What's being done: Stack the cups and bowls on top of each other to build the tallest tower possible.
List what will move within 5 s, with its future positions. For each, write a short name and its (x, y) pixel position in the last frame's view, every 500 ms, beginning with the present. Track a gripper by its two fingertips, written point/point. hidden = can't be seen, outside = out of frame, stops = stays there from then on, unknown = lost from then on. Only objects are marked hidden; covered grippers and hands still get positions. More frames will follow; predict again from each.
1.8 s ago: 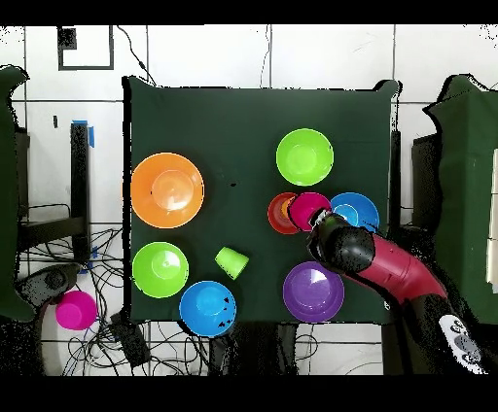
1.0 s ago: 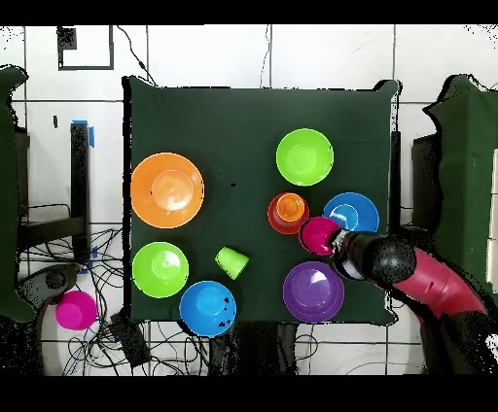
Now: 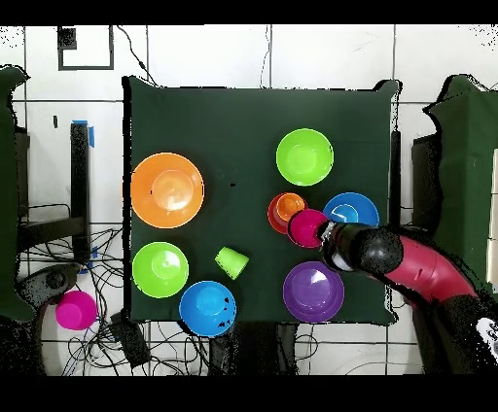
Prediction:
pink bowl: (309, 228) (304, 227) (295, 226) (293, 224) (296, 220) (304, 213) (302, 208) (296, 206) (293, 205) (291, 207) (287, 210)
gripper: (326, 234)/(326, 234) (322, 232)/(322, 232) (312, 230)/(312, 230) (309, 228)/(309, 228) (313, 225)/(313, 225) (321, 218)/(321, 218) (321, 212)/(321, 212) (312, 210)/(312, 210) (310, 209)/(310, 209) (310, 209)/(310, 209) (305, 214)/(305, 214)

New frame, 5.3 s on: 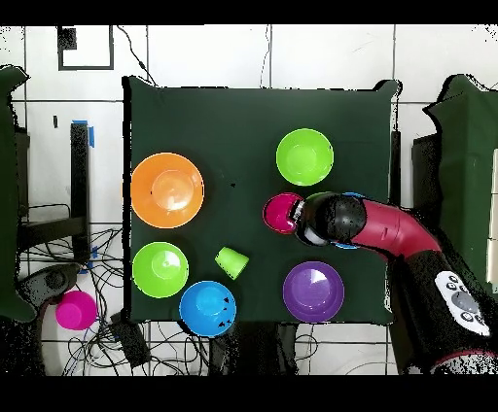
pink bowl: (284, 212) (284, 212) (292, 201) (295, 195) (293, 196) (282, 205) (281, 205) (289, 196) (292, 194) (287, 200) (277, 210)
gripper: (303, 216)/(303, 216) (302, 215)/(302, 215) (308, 206)/(308, 206) (313, 197)/(313, 197) (312, 198)/(312, 198) (301, 209)/(301, 209) (298, 210)/(298, 210) (308, 198)/(308, 198) (311, 196)/(311, 196) (304, 203)/(304, 203) (295, 214)/(295, 214)

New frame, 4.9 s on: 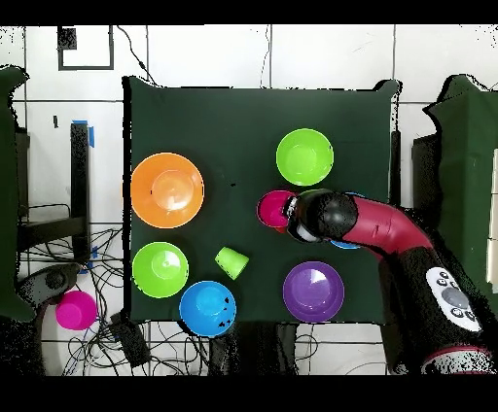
pink bowl: (278, 209) (276, 214) (282, 213) (293, 208) (299, 206) (300, 204) (301, 204) (304, 208) (301, 209) (296, 210) (295, 210)
gripper: (296, 212)/(296, 212) (293, 218)/(293, 218) (303, 219)/(303, 219) (312, 210)/(312, 210) (317, 209)/(317, 209) (318, 207)/(318, 207) (319, 209)/(319, 209) (322, 213)/(322, 213) (315, 213)/(315, 213) stops

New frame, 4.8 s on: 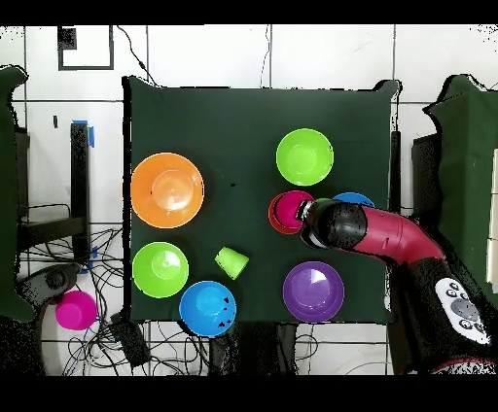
pink bowl: (295, 210) (295, 210) (295, 210) (297, 204) (299, 199) (295, 200) (287, 202) (279, 204) (288, 211) (301, 219) (306, 221)
gripper: (312, 214)/(312, 214) (312, 214)/(312, 214) (311, 213)/(311, 213) (314, 208)/(314, 208) (317, 202)/(317, 202) (311, 204)/(311, 204) (302, 208)/(302, 208) (295, 210)/(295, 210) (300, 218)/(300, 218) (318, 229)/(318, 229) (321, 230)/(321, 230)

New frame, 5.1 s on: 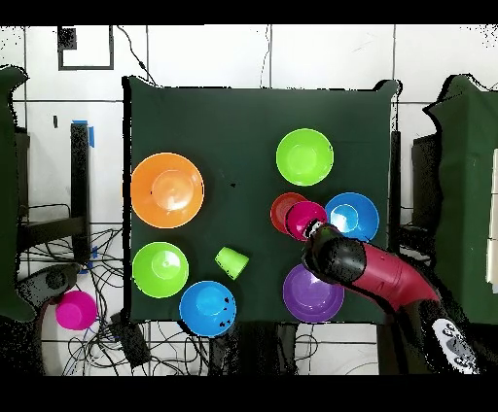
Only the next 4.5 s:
pink bowl: (307, 221) (310, 217) (303, 217) (299, 217) (300, 218) (300, 216) (300, 216) (298, 216) (295, 216) (292, 215)
gripper: (322, 229)/(322, 229) (325, 225)/(325, 225) (318, 224)/(318, 224) (312, 226)/(312, 226) (315, 226)/(315, 226) (315, 224)/(315, 224) (314, 224)/(314, 224) (313, 225)/(313, 225) (308, 226)/(308, 226) (304, 226)/(305, 227)

